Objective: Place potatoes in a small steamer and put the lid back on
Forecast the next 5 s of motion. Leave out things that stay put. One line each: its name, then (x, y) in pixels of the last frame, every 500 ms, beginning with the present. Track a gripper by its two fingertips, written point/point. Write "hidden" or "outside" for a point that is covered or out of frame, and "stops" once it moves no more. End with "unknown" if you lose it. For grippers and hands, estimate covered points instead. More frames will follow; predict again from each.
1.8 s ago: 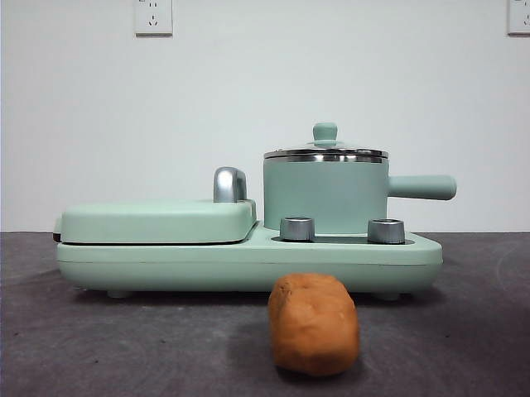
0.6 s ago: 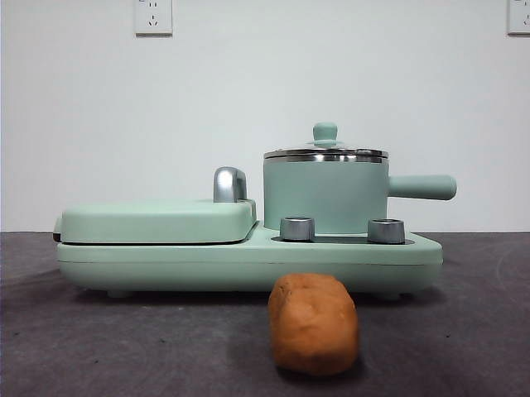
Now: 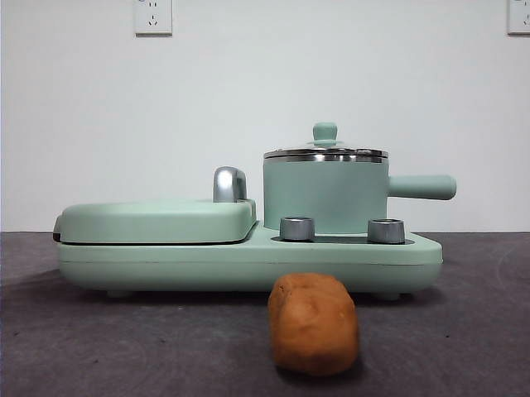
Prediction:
glass lid with green knob: (325, 147) (325, 147) (325, 147) (325, 147) (325, 147) (325, 147) (325, 147) (324, 130) (269, 100) (201, 94) (177, 98)
orange-brown potato: (314, 324) (314, 324) (314, 324) (314, 324) (314, 324) (314, 324) (314, 324) (314, 324) (314, 324) (314, 324) (300, 304)
left gripper: outside (41, 32)/(49, 29) (112, 17)/(128, 8) (206, 32)/(238, 0) (285, 91)/(326, 60) (303, 132)/(348, 117) (309, 141)/(343, 136) (311, 118)/(339, 113) (258, 82)/(284, 80) (191, 75)/(218, 77) (168, 79)/(195, 82)
right gripper: outside outside outside outside outside outside outside outside (349, 63)/(425, 124) (288, 212)/(384, 246) (253, 298)/(341, 296)

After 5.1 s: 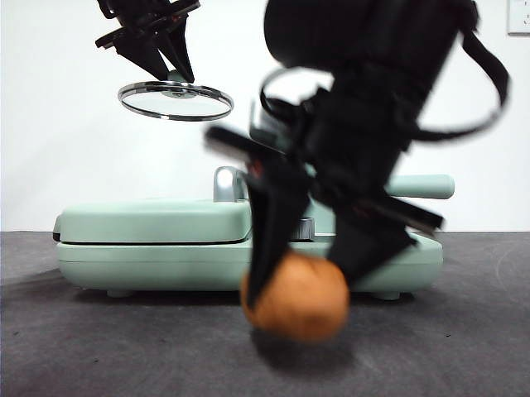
glass lid with green knob: (176, 98) (174, 98) (174, 98) (180, 99) (237, 92) (295, 97) (329, 124) (324, 140) (324, 146) stops
orange-brown potato: (295, 296) (318, 79) hidden hidden hidden hidden hidden hidden hidden hidden hidden
left gripper: (166, 79)/(193, 82) (165, 79)/(190, 82) (165, 79)/(191, 82) (171, 79)/(197, 82) (226, 71)/(254, 72) (284, 78)/(311, 76) (319, 110)/(344, 105) (315, 126)/(340, 123) (315, 135)/(340, 132) stops
right gripper: (250, 306)/(331, 294) (293, 90)/(341, 88) (309, 177)/(347, 176) (293, 123)/(348, 141) outside outside outside outside outside outside outside

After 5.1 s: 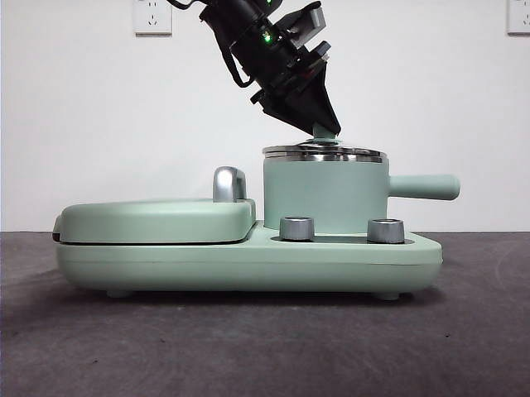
glass lid with green knob: (325, 146) (326, 146) (327, 142) (324, 126) (326, 138) (327, 147) stops
left gripper: (316, 136)/(340, 132) (318, 136)/(342, 132) (318, 129)/(342, 124) (316, 112)/(339, 107) (317, 125)/(341, 121) (317, 135)/(341, 131) (316, 137)/(340, 133) (304, 128)/(336, 118) (282, 105)/(331, 83) outside outside

